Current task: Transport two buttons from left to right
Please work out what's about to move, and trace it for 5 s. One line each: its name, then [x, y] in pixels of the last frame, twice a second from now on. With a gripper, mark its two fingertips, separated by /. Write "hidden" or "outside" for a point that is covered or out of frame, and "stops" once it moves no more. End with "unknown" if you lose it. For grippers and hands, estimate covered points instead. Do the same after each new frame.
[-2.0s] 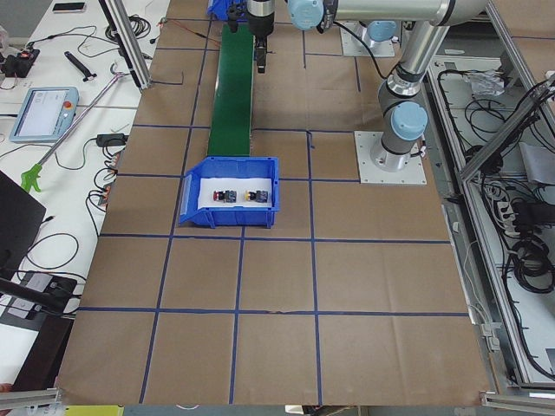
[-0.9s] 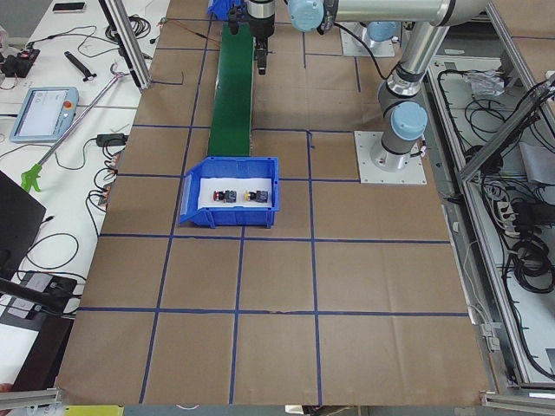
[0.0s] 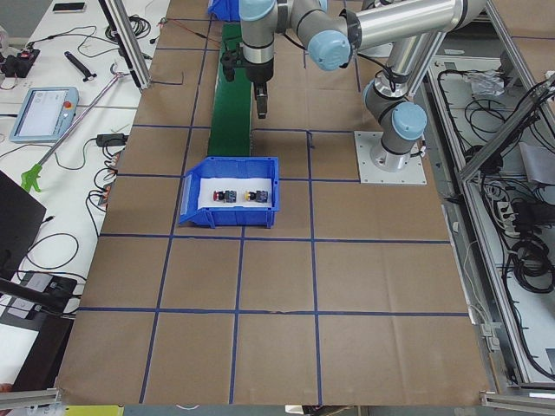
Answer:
yellow push button: [257, 197] [257, 197] [257, 197] [257, 197] [257, 197] [257, 197] [257, 197] [256, 196] [256, 196] [253, 192] [246, 182]
robot's left gripper: [261, 110]/[259, 90] [269, 153]/[267, 129] [264, 175]/[262, 151] [259, 185]/[258, 162] [255, 192]/[255, 169] [249, 201]/[250, 179] [250, 205]/[251, 183] [255, 204]/[256, 185] [255, 200]/[255, 190] [250, 198]/[251, 188] [243, 186]/[243, 176]

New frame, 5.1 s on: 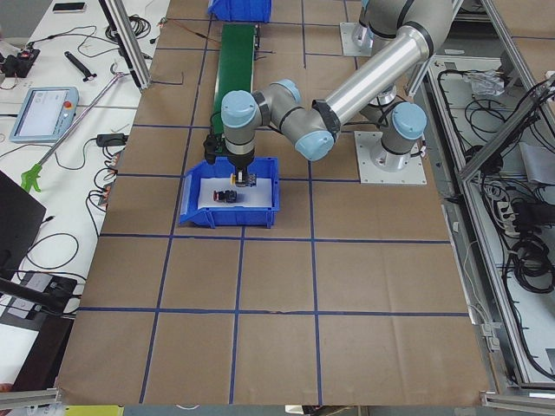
yellow push button: [244, 179] [238, 161] [233, 143] [227, 125] [228, 124] [229, 124] [230, 120] [230, 115] [231, 113] hidden hidden
robot's left gripper: [241, 183]/[241, 173] [229, 156]/[231, 146] [222, 119]/[224, 111] [226, 128]/[227, 120] [227, 132]/[228, 123] [219, 122]/[221, 104] [220, 99]/[223, 80] [218, 118]/[219, 98] [222, 155]/[224, 132] [228, 180]/[229, 157] [227, 194]/[228, 171]

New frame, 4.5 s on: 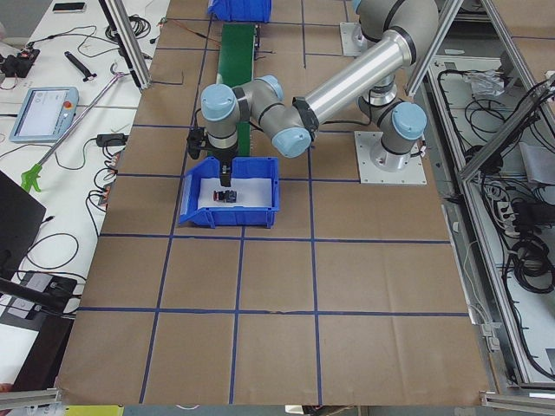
yellow push button: hidden hidden [232, 98] [232, 95] [232, 91] [232, 88] [232, 84] [233, 81] [233, 78] hidden hidden
red push button: [225, 196] [225, 196] [225, 196] [224, 196] [223, 195] [222, 191] [219, 181] [221, 152] [223, 123] stops
robot's left gripper: [228, 181]/[229, 157] [227, 194]/[228, 172] [229, 203]/[230, 181] [228, 207]/[230, 186] [226, 205]/[227, 190] [222, 199]/[223, 189] [222, 185]/[222, 175] [224, 161]/[225, 151] [225, 123]/[225, 114] [233, 119]/[233, 111] [231, 129]/[231, 121]
robot's right gripper: outside outside outside outside outside outside outside outside outside outside [268, 0]/outside

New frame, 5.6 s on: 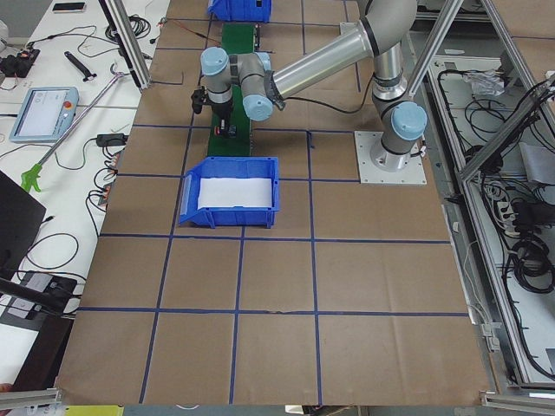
red push button: [225, 131] [226, 129] [227, 126] [227, 124] [228, 121] [229, 116] [229, 111] [229, 107] [229, 103] [230, 99] [230, 95]
robot's left gripper: [227, 136]/[228, 128] [227, 140]/[228, 125] [226, 130]/[228, 112] [241, 105]/[241, 86] [259, 82]/[257, 63] stops
robot's right gripper: [260, 6]/outside [256, 10]/outside [251, 14]/[252, 3] [243, 23]/[244, 13] [235, 29]/[237, 21] [235, 36]/[237, 27] [237, 40]/[239, 31] [238, 43]/[240, 33] [238, 44]/[240, 34] [237, 32]/[238, 27] outside

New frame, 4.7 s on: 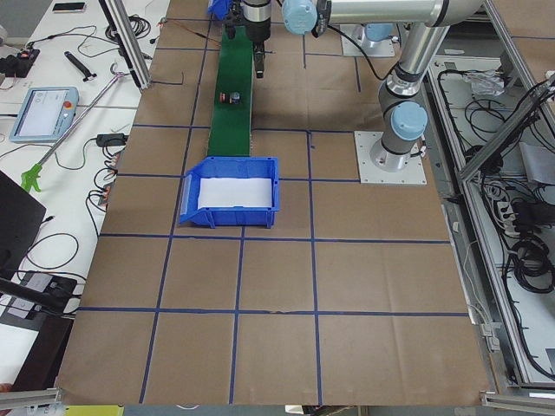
red push button: [230, 98] [230, 94] [231, 90] [231, 86] [232, 82] [232, 79] [232, 76] [232, 71] [232, 68] [232, 64] [233, 60]
robot's right gripper: [239, 24]/[240, 18] outside outside outside outside [254, 3]/outside [256, 4]/outside [254, 1]/outside outside outside outside

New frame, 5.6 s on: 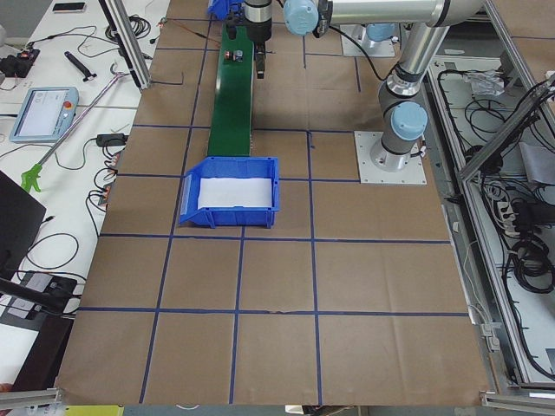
red push button: [233, 55] [233, 53] [234, 50] [234, 47] [234, 43] [235, 40] [235, 37] [235, 34] hidden hidden hidden
robot's right gripper: outside [247, 10]/outside [242, 20]/[244, 9] [240, 25]/[241, 14] [234, 29]/[237, 18] [233, 34]/[236, 24] [235, 40]/[238, 30] [237, 40]/[239, 34] [236, 24]/[236, 18] outside outside

